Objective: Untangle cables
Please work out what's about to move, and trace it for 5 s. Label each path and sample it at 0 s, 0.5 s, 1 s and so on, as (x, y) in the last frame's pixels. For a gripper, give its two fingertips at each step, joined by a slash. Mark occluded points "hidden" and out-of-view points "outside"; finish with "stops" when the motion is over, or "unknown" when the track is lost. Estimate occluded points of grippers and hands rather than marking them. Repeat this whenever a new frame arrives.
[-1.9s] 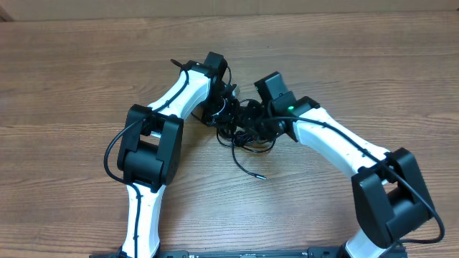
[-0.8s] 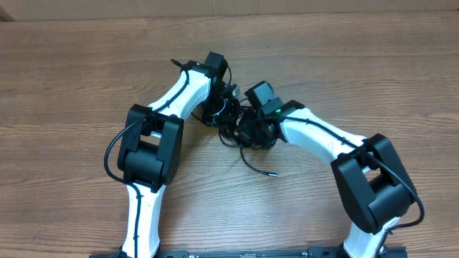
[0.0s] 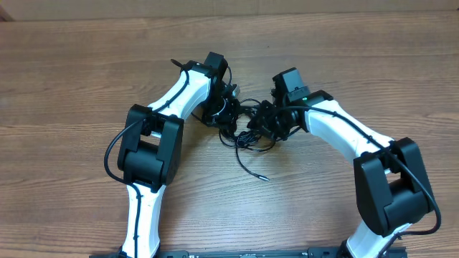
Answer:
robot's right gripper: (250, 128)/(255, 131) (239, 134)/(246, 138) (240, 135)/(242, 137) (246, 137)/(246, 137) (247, 137)/(247, 137) (234, 126)/(234, 126) (238, 134)/(245, 138) (237, 134)/(244, 138) (241, 135)/(241, 135) (249, 136)/(249, 136) (247, 134)/(249, 136)

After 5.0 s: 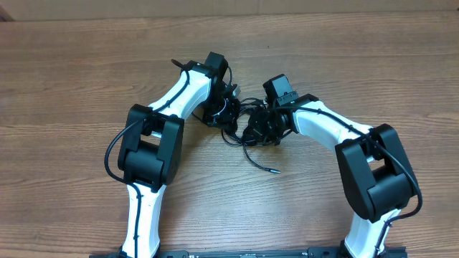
robot's right gripper: (247, 134)/(249, 136) (246, 136)/(246, 136) (238, 126)/(238, 126) (241, 129)/(241, 129) (237, 133)/(244, 137) (242, 135)/(242, 135) (239, 128)/(239, 128) (240, 124)/(240, 124) (248, 122)/(248, 122) (262, 119)/(262, 119) (276, 109)/(277, 110)

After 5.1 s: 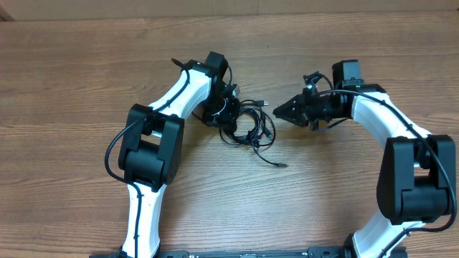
tangled black cables: (250, 128) (246, 130) (245, 132) (247, 132) (247, 136) (243, 139) (233, 132) (229, 130) (229, 130) (227, 136) (228, 136)
robot's left gripper: (235, 128)/(235, 128) (222, 122)/(241, 122) (198, 126)/(227, 125) (203, 130)/(214, 129) (238, 154)/(250, 156) (214, 157)/(223, 160) (189, 134)/(198, 135) (201, 122)/(209, 122) (206, 113)/(214, 111) (204, 114)/(214, 112) (202, 124)/(202, 124)
robot's right gripper: (275, 114)/(276, 115) (268, 141)/(268, 141) (228, 160)/(228, 160) (270, 127)/(270, 127) (305, 114)/(305, 114) (301, 114)/(301, 114) (268, 116)/(268, 116) (248, 113)/(251, 113) (245, 133)/(249, 133) (234, 164)/(235, 164) (234, 133)/(234, 133)

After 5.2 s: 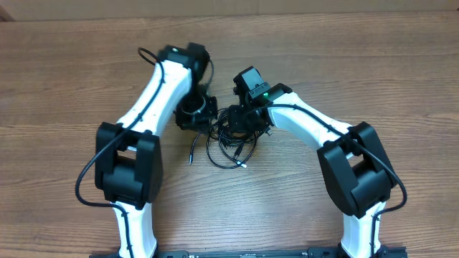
tangled black cables: (229, 136) (230, 139) (232, 150) (231, 149) (231, 151) (231, 152) (233, 153) (234, 154) (234, 156) (235, 156) (240, 153)
robot's left gripper: (208, 134)/(208, 134) (211, 128)/(211, 127) (211, 120)/(211, 120) (223, 128)/(223, 128) (225, 134)/(225, 134) (215, 131)/(217, 131) (219, 138)/(219, 138) (221, 140)/(221, 140) (222, 139)/(222, 139) (221, 132)/(223, 131) (219, 104)/(223, 105)
robot's right gripper: (234, 129)/(234, 129) (246, 145)/(246, 145) (234, 164)/(234, 164) (242, 138)/(247, 139) (240, 134)/(244, 135) (239, 136)/(244, 137) (236, 136)/(240, 137) (233, 136)/(236, 137) (233, 139)/(233, 139) (237, 136)/(237, 136) (238, 140)/(238, 140)

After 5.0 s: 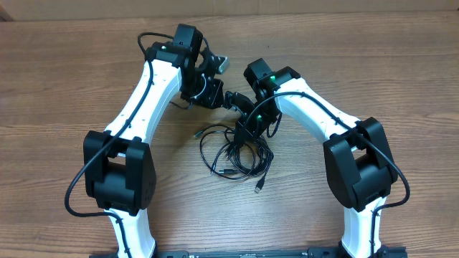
tangled black cables: (240, 153) (237, 149) (234, 145) (235, 145) (235, 145) (236, 144) (236, 143) (237, 143) (238, 144) stops
robot's left gripper: (219, 104)/(223, 105) (221, 122)/(223, 123) (221, 111)/(227, 111) (222, 117)/(225, 117) (222, 119)/(227, 120) (220, 120)/(223, 120) (216, 122)/(221, 122) (219, 125)/(225, 126) (225, 126)/(230, 127) (228, 124)/(229, 124) (229, 125)/(230, 125)
robot's right gripper: (238, 140)/(238, 140) (232, 140)/(232, 140) (236, 129)/(236, 129) (235, 129)/(236, 129) stops

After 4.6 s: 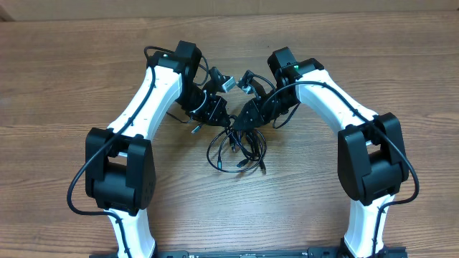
tangled black cables: (239, 145) (241, 141) (243, 138) (244, 135) (245, 135) stops
robot's right gripper: (236, 127)/(236, 126) (235, 126)/(238, 125) (241, 119)/(245, 118) (243, 117)/(244, 116) (243, 120)/(246, 118) (240, 120)/(242, 119) (240, 117)/(242, 116) stops

